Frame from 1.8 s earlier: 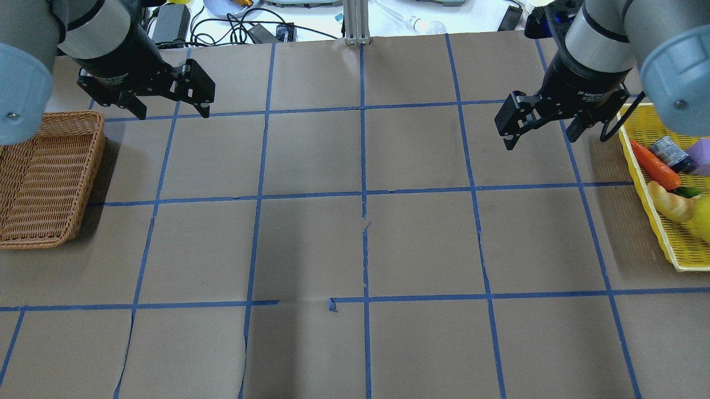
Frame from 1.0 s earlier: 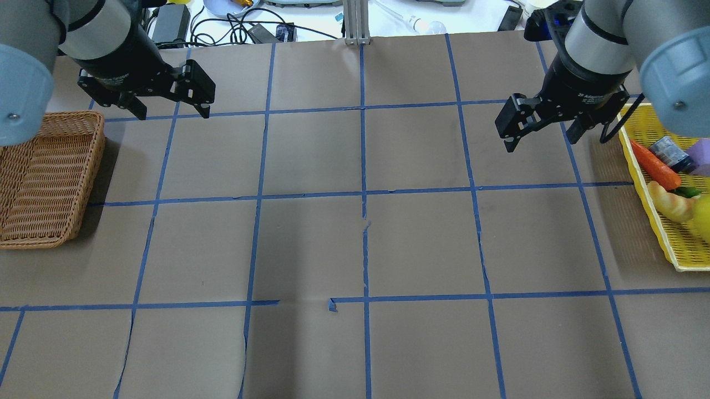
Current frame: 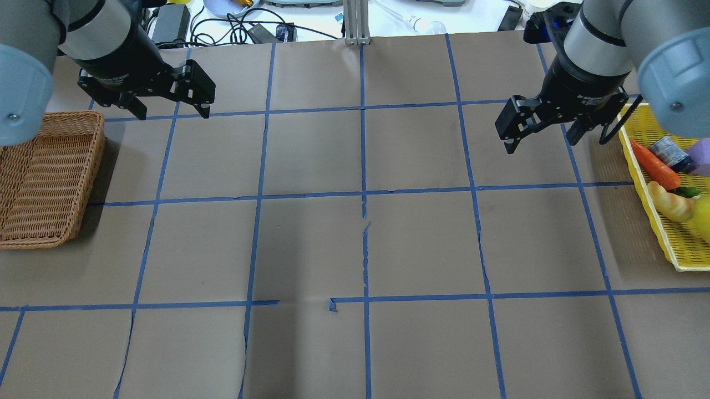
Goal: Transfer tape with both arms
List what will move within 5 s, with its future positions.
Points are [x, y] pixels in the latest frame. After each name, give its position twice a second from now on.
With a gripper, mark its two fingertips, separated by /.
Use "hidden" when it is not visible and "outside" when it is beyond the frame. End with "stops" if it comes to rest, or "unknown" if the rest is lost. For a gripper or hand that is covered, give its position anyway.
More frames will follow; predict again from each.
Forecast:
yellow tape roll: [708, 218] [708, 218] [708, 218] [708, 218] [708, 218] [708, 218] [708, 218] hidden hidden [673, 137] [570, 132]
robot's right gripper: [510, 148]/[567, 141] [510, 149]/[567, 142] [515, 145]/[572, 139] [588, 128]/[646, 130] [683, 146]/outside [707, 185]/outside [702, 209]/outside outside outside [700, 153]/outside [539, 112]/[550, 115]

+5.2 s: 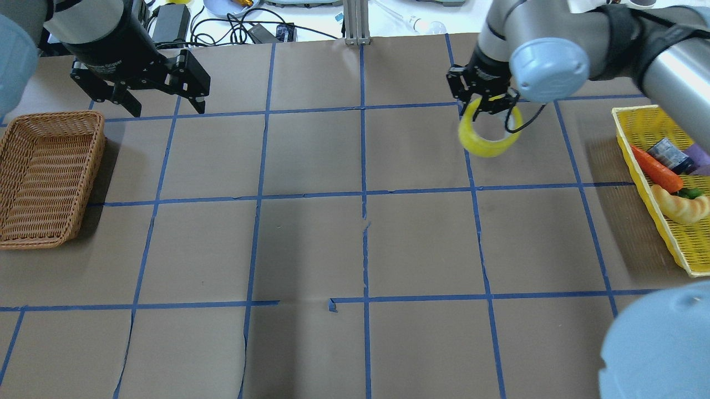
yellow tape roll: [489, 127] [400, 145] [373, 163] [366, 173] [365, 176] [365, 176] [365, 176] [365, 176] [366, 176] [338, 153] [232, 123]
robot's left gripper: [142, 113]/[201, 109] [141, 113]/[200, 109] [143, 117]/[202, 114] [148, 124]/[206, 120] [162, 120]/[216, 116] [220, 130]/[268, 127] [292, 146]/[332, 142] [325, 168]/[359, 165] [339, 175]/[352, 173] [319, 153]/[328, 152] [196, 126]/[205, 124]
robot's right gripper: [468, 112]/[478, 116] [379, 125]/[385, 131] [355, 140]/[360, 146] [353, 154]/[358, 161] [351, 129]/[370, 153] [437, 92]/[478, 112] [519, 87]/[577, 96] [483, 106]/[543, 108] [479, 114]/[537, 111] stops

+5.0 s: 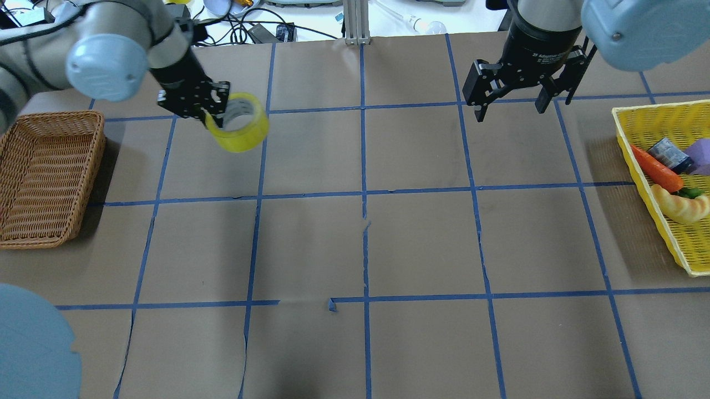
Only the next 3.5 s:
yellow tape roll: [237, 122] [151, 144] [65, 167] [29, 179] [37, 183] [45, 185] stops
robot's left gripper: [206, 126]/[216, 124] [52, 143]/[61, 143] outside [1, 175]/[9, 176] [13, 180]/[21, 181] [17, 172]/[31, 174] [12, 129]/[51, 133] [83, 99]/[132, 96]
robot's right gripper: [481, 117]/[537, 110] [481, 130]/[537, 123] [482, 136]/[538, 129] [483, 128]/[539, 121] [482, 128]/[538, 123] [481, 131]/[537, 126] stops

